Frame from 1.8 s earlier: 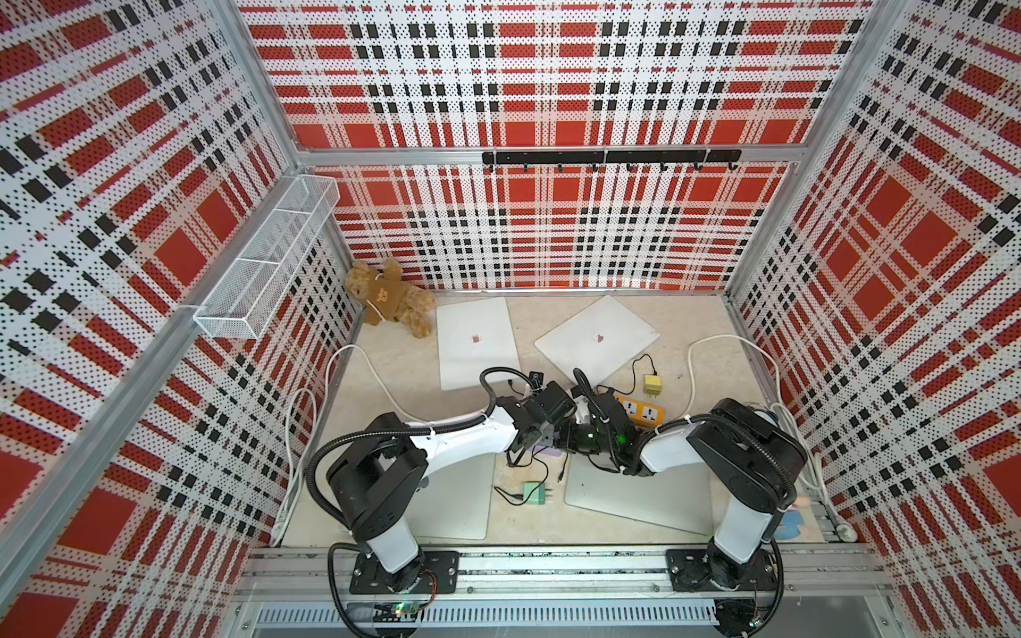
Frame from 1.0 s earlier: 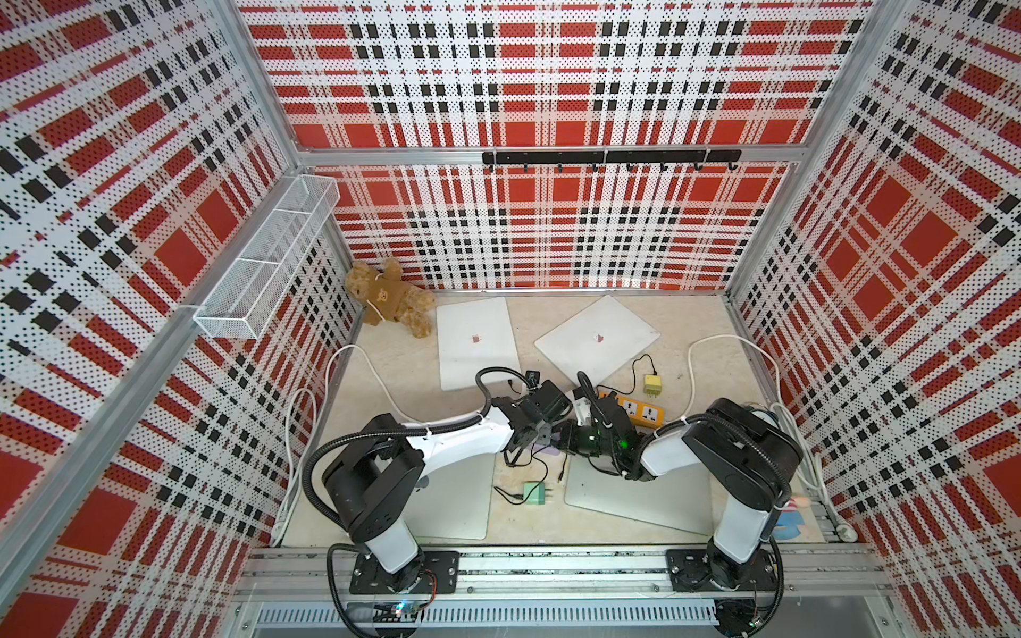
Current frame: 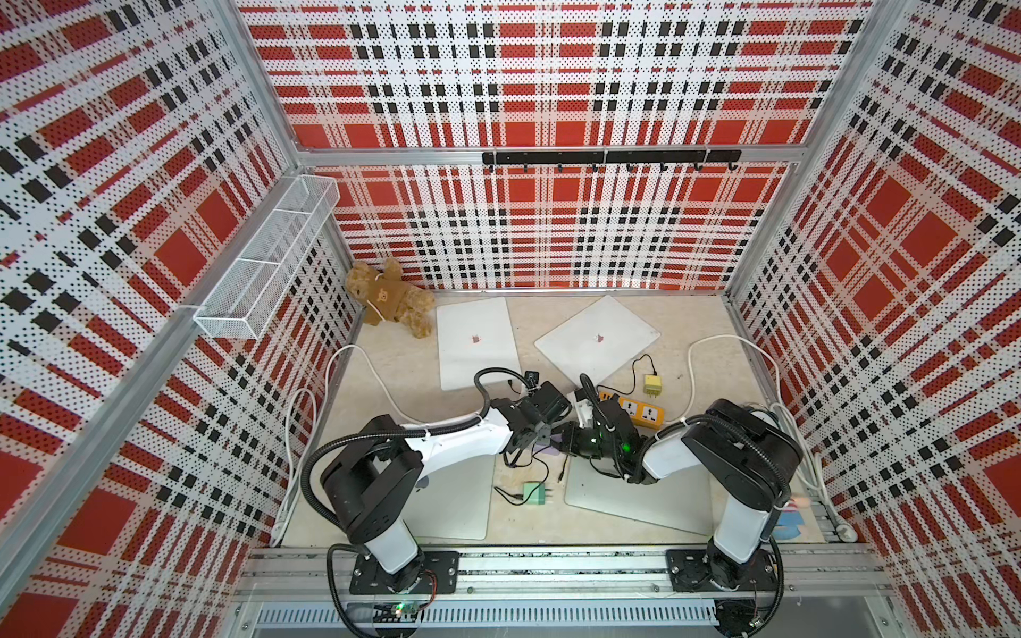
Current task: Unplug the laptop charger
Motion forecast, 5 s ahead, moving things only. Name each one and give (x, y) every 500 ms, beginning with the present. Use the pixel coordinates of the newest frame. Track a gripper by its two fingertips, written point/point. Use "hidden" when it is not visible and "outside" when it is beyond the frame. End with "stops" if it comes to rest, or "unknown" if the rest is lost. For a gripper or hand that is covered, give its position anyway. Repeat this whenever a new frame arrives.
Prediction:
robot's left gripper: (521, 423)/(539, 424) (522, 423)/(539, 425) (522, 423)/(540, 424) (522, 423)/(539, 425) (521, 423)/(539, 424) (522, 423)/(540, 425) (522, 423)/(540, 424) (530, 409)/(548, 411) (530, 406)/(548, 407) (527, 401)/(546, 403) (530, 395)/(549, 396)

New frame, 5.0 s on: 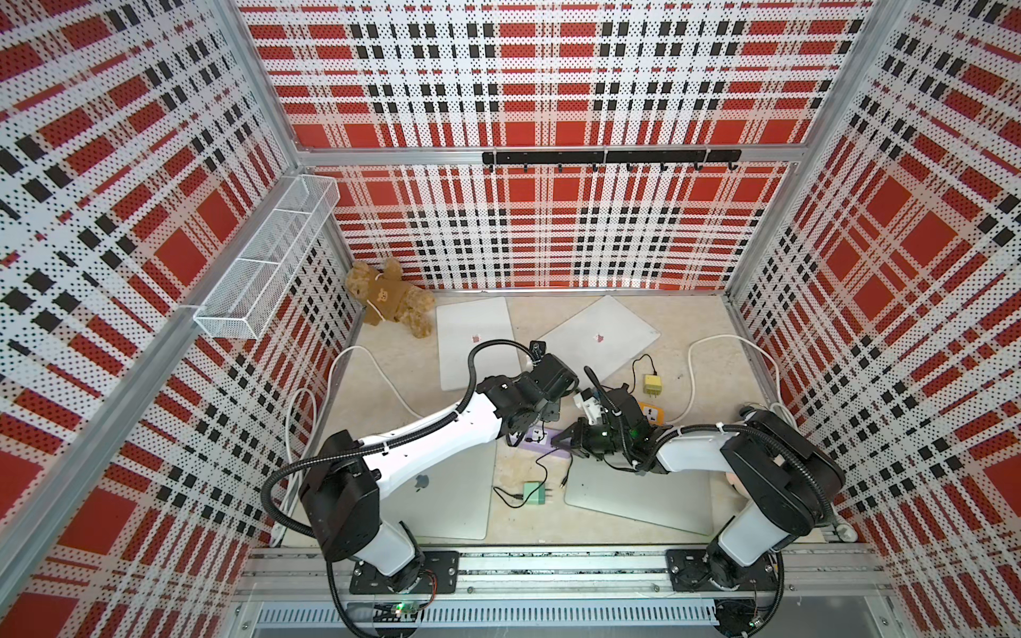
robot's left gripper: (530, 395)/(549, 396) (545, 385)/(563, 386) (560, 381)/(577, 382) (564, 380)/(581, 381) (560, 384)/(576, 386) (554, 383)/(570, 385) (555, 383)/(571, 384) (555, 383)/(572, 385) (552, 389)/(572, 391) (557, 378)/(577, 380) (561, 379)/(564, 379)
robot's right gripper: (553, 441)/(553, 442) (579, 419)/(580, 419) (610, 415)/(610, 415) (621, 417)/(622, 417) (623, 422)/(624, 422) stops

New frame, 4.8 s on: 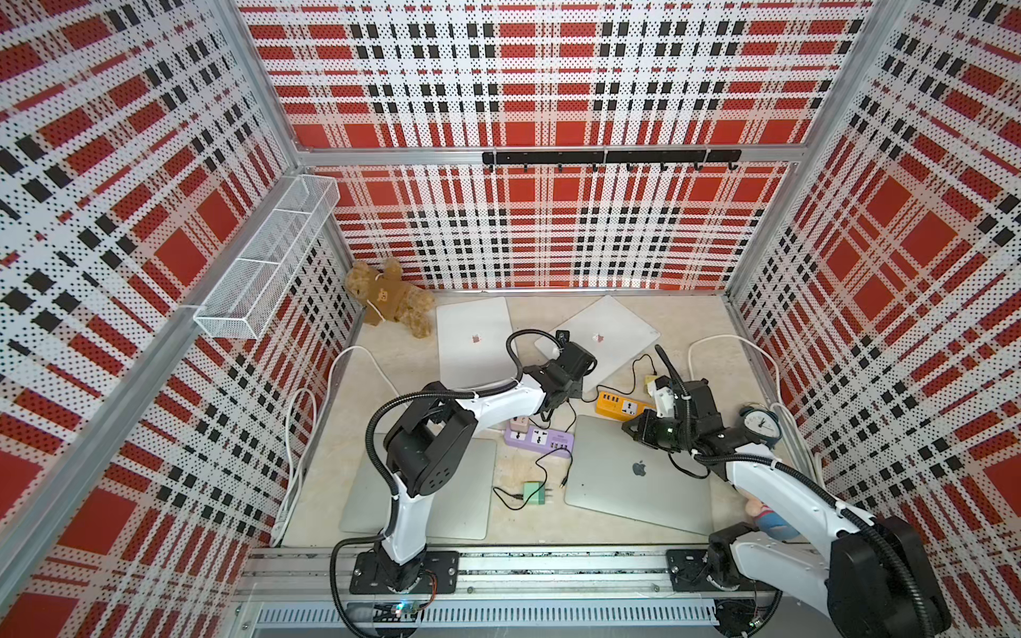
robot's left gripper: (562, 376)/(567, 376) (560, 386)/(563, 387) (564, 382)/(571, 383) (511, 350)/(519, 348) (459, 371)/(465, 367) (473, 374)/(478, 370) (479, 377)/(484, 374) stops
robot's right gripper: (624, 426)/(625, 427) (624, 427)/(625, 427) (625, 424)/(626, 425) (602, 392)/(604, 393) (530, 371)/(538, 371) (510, 378)/(518, 377) (510, 384)/(518, 383) stops

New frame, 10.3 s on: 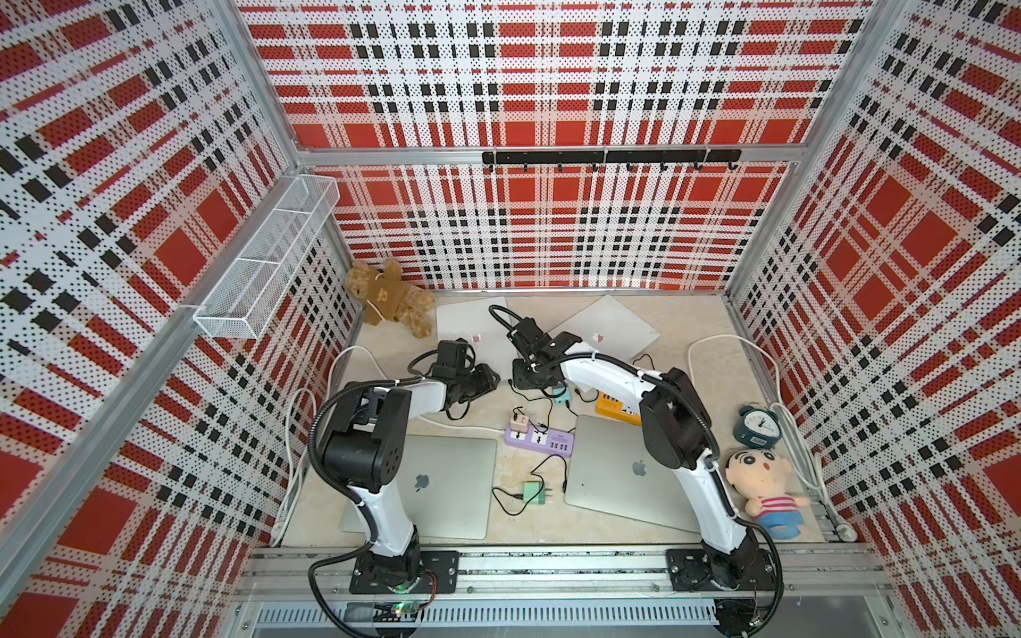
robot's left gripper: (488, 385)/(500, 379) (505, 384)/(518, 381) stops
robot's right gripper: (523, 379)/(531, 379) (551, 368)/(557, 368) (558, 364)/(564, 365) (565, 367)/(570, 367) (558, 365)/(564, 366) (538, 359)/(543, 360) (542, 360)/(547, 361) (545, 361)/(550, 362) (548, 364)/(552, 365) stops

